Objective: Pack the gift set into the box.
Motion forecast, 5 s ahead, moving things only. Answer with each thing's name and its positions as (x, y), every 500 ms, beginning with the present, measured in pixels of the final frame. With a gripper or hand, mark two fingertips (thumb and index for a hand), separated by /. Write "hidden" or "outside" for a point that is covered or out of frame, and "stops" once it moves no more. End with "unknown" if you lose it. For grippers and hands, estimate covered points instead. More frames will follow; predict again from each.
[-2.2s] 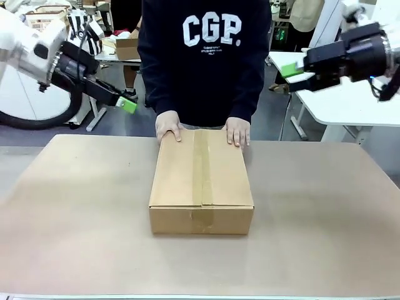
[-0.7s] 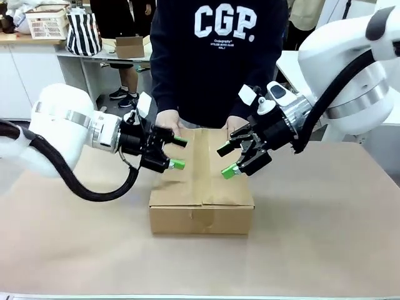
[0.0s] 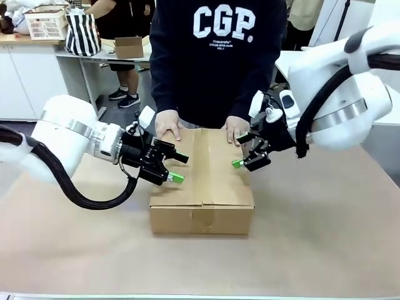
brown packing tape roll: hidden hidden (319, 64) (319, 64) (319, 64) (319, 64) (319, 64) (319, 64) (319, 64) (290, 70) (254, 78)
hand on the left: (185, 129)/(179, 139) (185, 129)/(179, 140) (186, 129)/(179, 141) (185, 129)/(179, 140) (185, 129)/(179, 140) (195, 127)/(189, 133) outside outside (227, 127)/(223, 131) (231, 102)/(229, 106) (235, 71)/(236, 75)
hand on the right: (222, 129)/(230, 142) (222, 129)/(230, 142) (223, 129)/(231, 144) (223, 129)/(231, 143) (223, 129)/(231, 143) (240, 123)/(244, 132) (251, 103)/(250, 109) (278, 84)/(280, 87) (310, 67)/(315, 66) (284, 66)/(290, 68) (244, 68)/(249, 76)
robot's right gripper: (238, 144)/(233, 165) (223, 154)/(218, 173) (219, 167)/(218, 187) stops

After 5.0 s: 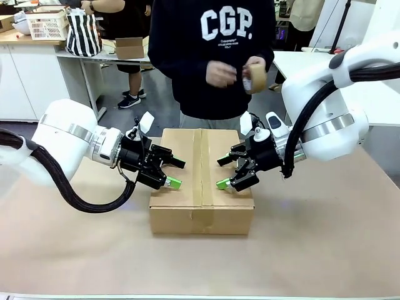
brown packing tape roll: (254, 78) (231, 84) (223, 89) (216, 94) (210, 100) (204, 105) (200, 110) (201, 118) (202, 130) (202, 133) (203, 134)
hand on the left: (235, 71)/(236, 75) (232, 66)/(235, 70) (223, 69)/(226, 69) (215, 73)/(218, 73) (209, 81)/(211, 82) (202, 90)/(204, 92) (200, 114)/(201, 119) (204, 165)/(204, 172) (203, 207)/(202, 215) (204, 217)/(201, 223) (207, 206)/(202, 221)
hand on the right: (244, 68)/(249, 76) (233, 66)/(236, 77) (223, 70)/(230, 85) (214, 74)/(224, 92) (208, 80)/(218, 98) (202, 86)/(211, 104) (198, 91)/(208, 109) (197, 102)/(211, 119) (197, 116)/(213, 134) (199, 121)/(213, 138) (200, 121)/(214, 140)

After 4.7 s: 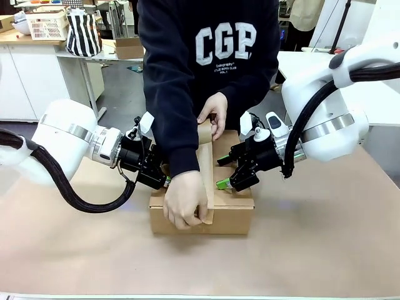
brown packing tape roll: (202, 134) (203, 134) (203, 129) (202, 124) (201, 119) (202, 113) (201, 111) (200, 114) (199, 115) (199, 121) (200, 125)
hand on the left: (204, 218)/(201, 223) (210, 198)/(202, 219) (209, 169)/(204, 192) (206, 138)/(205, 159) (202, 107)/(206, 126) (203, 104)/(207, 121) (202, 102)/(207, 119) (202, 106)/(207, 122) (202, 110)/(206, 125) (202, 118)/(206, 131) (201, 122)/(207, 134)
hand on the right: (199, 121)/(213, 139) (201, 121)/(214, 140) (202, 116)/(213, 133) (203, 110)/(212, 125) (204, 104)/(211, 116) (204, 99)/(211, 112) (203, 99)/(211, 111) (202, 105)/(210, 116) (202, 111)/(209, 119) (201, 118)/(208, 125) (198, 120)/(207, 127)

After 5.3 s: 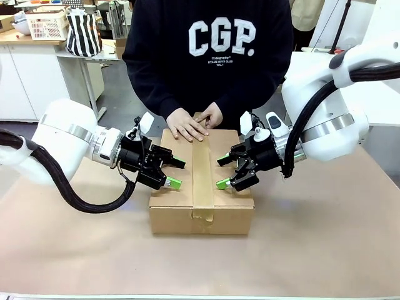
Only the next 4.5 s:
brown packing tape roll: (200, 127) (217, 123) (234, 120) hidden hidden hidden hidden hidden hidden hidden
hand on the left: (199, 123)/(208, 134) (201, 122)/(209, 129) (203, 121)/(210, 124) outside outside outside outside outside outside outside
hand on the right: (196, 121)/(207, 127) (214, 114)/(225, 123) (233, 108)/(243, 118) outside outside outside outside outside outside outside
robot's left gripper: (181, 185)/(186, 166) (181, 185)/(186, 166) (181, 186)/(186, 166) (181, 185)/(186, 166) (181, 185)/(186, 166) (181, 185)/(186, 166) (181, 185)/(186, 166) (170, 155)/(179, 147) (133, 132)/(143, 151) (128, 130)/(138, 151)
robot's right gripper: (218, 165)/(217, 186) (218, 165)/(217, 186) (218, 165)/(217, 186) (218, 165)/(217, 186) (218, 165)/(217, 186) (218, 165)/(217, 186) (218, 165)/(217, 185) (225, 172)/(225, 181) (269, 141)/(263, 136) (275, 138)/(266, 132)

